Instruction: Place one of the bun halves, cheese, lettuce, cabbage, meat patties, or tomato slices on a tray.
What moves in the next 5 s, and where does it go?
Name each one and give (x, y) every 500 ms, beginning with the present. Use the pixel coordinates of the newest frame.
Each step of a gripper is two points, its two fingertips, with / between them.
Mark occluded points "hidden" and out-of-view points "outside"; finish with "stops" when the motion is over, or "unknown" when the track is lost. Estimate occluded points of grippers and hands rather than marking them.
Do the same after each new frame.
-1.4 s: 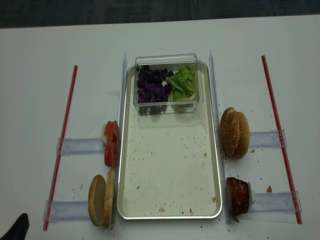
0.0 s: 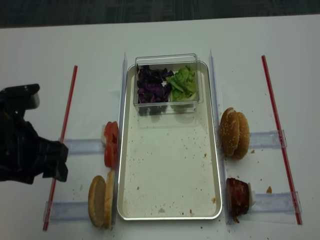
plain bottom bun half: (109, 200) (109, 200) (109, 200) (109, 200) (109, 200) (109, 200) (109, 200) (108, 200) (107, 200) (109, 191) (111, 180)
robot's left gripper: (30, 164)/(57, 161) (34, 162)/(60, 158) (63, 168)/(90, 167) (95, 184)/(123, 186) (106, 186)/(133, 188) (111, 184)/(135, 186) (115, 180)/(136, 182) (113, 175)/(129, 177) (113, 174)/(124, 175) (117, 174)/(120, 175) (120, 161)/(122, 162)

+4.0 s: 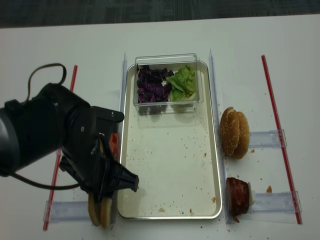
plain bottom bun half: (106, 200) (109, 190) (111, 179) (119, 163) (135, 154) (157, 154) (163, 158) (166, 154) (165, 156) (164, 160) (163, 160)
robot's left gripper: (113, 174)/(123, 175) (117, 174)/(120, 175) (120, 159)/(123, 159) (126, 136)/(129, 137) (154, 127)/(157, 128) (178, 130)/(179, 130) (181, 135)/(182, 134) (186, 130)/(188, 129) (186, 134)/(187, 134) (182, 136)/(184, 136) (181, 137)/(184, 136)

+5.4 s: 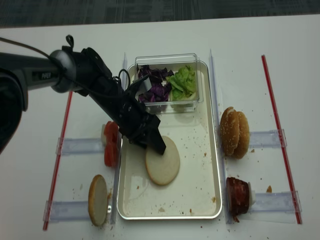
robot's left gripper: (178, 135)/(185, 134) (175, 132)/(190, 131) (179, 118)/(195, 117) (174, 122)/(191, 121) (163, 104)/(184, 107) (141, 85)/(165, 92) (111, 68)/(137, 76) (63, 63)/(89, 66) (52, 64)/(78, 65) (45, 78)/(73, 78) (17, 112)/(49, 114)

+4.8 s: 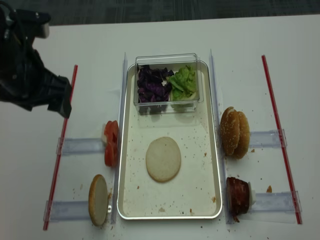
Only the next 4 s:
robot's left gripper: (27, 97)/(57, 99) (6, 147)/(40, 149) outside/(30, 186) outside/(22, 201) outside/(19, 204) outside/(19, 204) outside/(14, 202) stops

